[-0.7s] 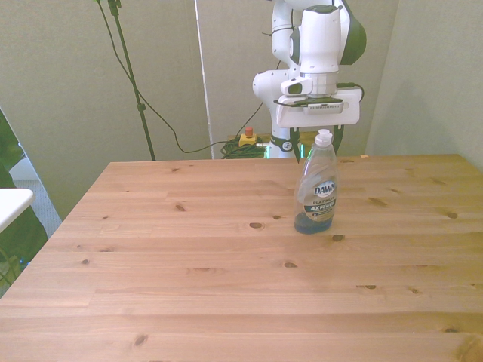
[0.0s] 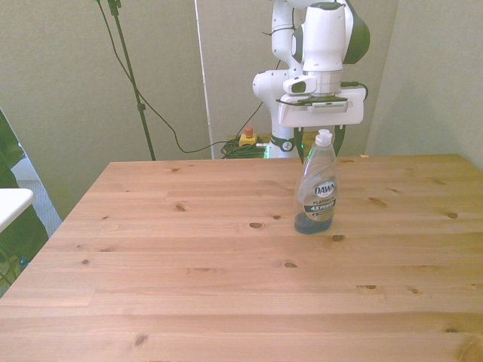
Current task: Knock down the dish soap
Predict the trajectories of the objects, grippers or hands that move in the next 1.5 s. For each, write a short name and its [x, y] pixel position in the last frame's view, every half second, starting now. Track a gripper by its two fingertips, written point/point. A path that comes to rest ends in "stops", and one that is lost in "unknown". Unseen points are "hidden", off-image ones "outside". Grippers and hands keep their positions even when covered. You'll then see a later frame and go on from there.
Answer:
Dawn dish soap bottle: [317, 187] [317, 187] [317, 187] [327, 198]
robot gripper: [303, 164]/[333, 161] [309, 156]/[331, 155] [306, 161]/[316, 162] [324, 181]/[330, 181]

